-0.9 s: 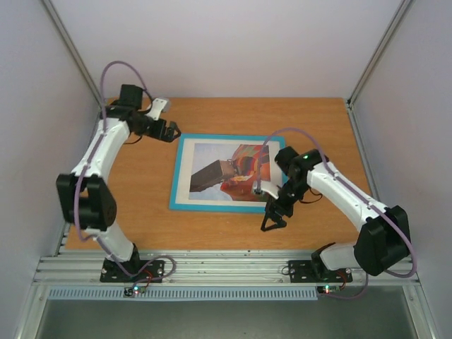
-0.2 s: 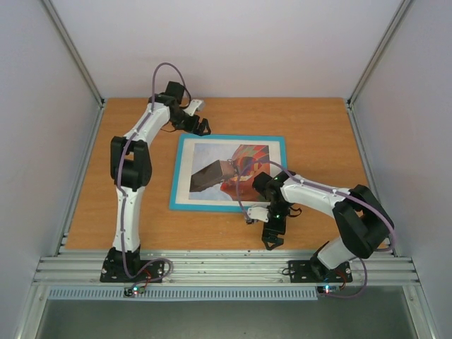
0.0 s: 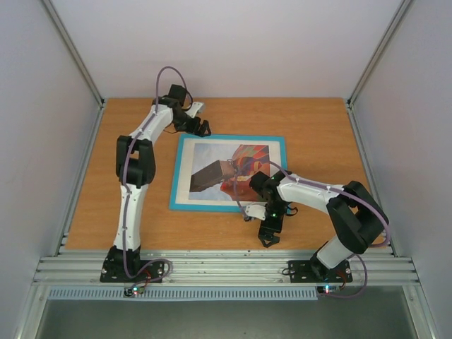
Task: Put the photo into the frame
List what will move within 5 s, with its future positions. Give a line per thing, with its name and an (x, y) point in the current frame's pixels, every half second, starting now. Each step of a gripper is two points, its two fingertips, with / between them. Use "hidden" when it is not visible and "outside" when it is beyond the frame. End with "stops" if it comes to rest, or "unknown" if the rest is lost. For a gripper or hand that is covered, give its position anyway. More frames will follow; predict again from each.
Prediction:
robot's left gripper: (196, 129)/(212, 133) (196, 130)/(210, 135) (187, 154)/(200, 159) (182, 180)/(194, 186) (183, 190)/(194, 196) (183, 200)/(193, 206) (184, 201)/(194, 207) (186, 191)/(197, 197) (183, 175)/(198, 183) (130, 125)/(152, 130) (128, 166)/(149, 164)
robot's right gripper: (272, 246)/(266, 225) (270, 235)/(269, 213) (270, 207)/(276, 191) (258, 189)/(268, 179) (258, 190)/(268, 181) (255, 183)/(265, 174) (255, 186)/(265, 177) (259, 195)/(269, 186) (267, 182)/(277, 174) (305, 148)/(318, 140) (325, 163)/(336, 163)

